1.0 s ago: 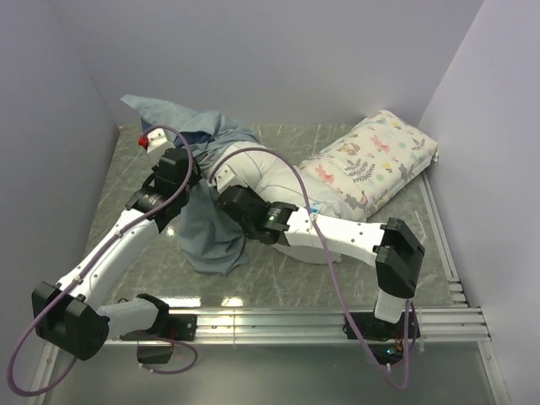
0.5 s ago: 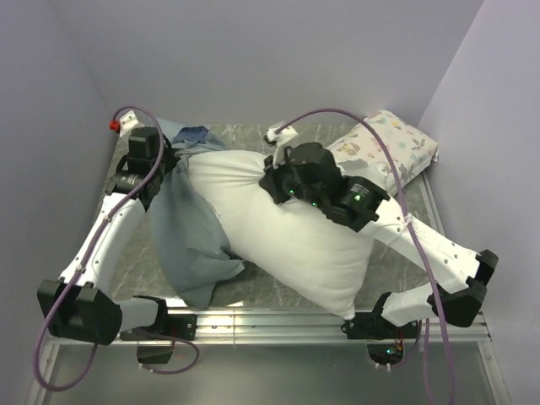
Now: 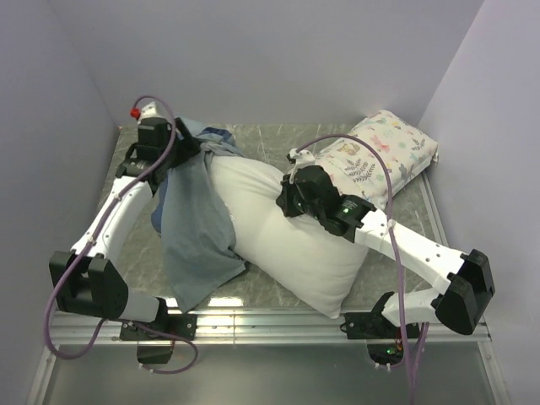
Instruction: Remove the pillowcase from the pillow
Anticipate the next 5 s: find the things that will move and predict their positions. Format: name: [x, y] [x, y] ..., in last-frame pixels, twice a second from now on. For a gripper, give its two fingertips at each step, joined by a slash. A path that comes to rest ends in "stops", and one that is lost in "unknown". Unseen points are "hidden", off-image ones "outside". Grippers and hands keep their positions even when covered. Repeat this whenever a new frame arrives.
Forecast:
white pillow: [282, 226] [287, 229] [289, 231] [283, 229] [274, 230] [277, 226] [282, 230] [281, 227] [285, 216] [290, 203] [256, 204]
blue-grey pillowcase: [195, 213] [201, 202] [202, 192] [193, 187] [191, 193] [189, 192] [185, 197] [185, 197] [176, 191] [150, 184] [150, 197]
robot's left gripper: [178, 156]/[198, 145] [186, 194]/[215, 184] [189, 204]/[189, 204] [162, 203]/[162, 203] [164, 199]/[164, 199] [165, 197]/[165, 197] [162, 180]/[162, 180] [158, 170]/[158, 170] [126, 164]/[126, 164] [96, 143]/[96, 143] [156, 194]/[161, 187]
robot's right gripper: [278, 201]/[278, 201] [284, 196]/[284, 196] [284, 196]/[284, 196] [291, 193]/[291, 193] [245, 206]/[271, 188] [237, 233]/[245, 224] [249, 195]/[249, 195] [271, 189]/[271, 189] [291, 183]/[291, 183] [295, 158]/[295, 158] [244, 171]/[244, 171]

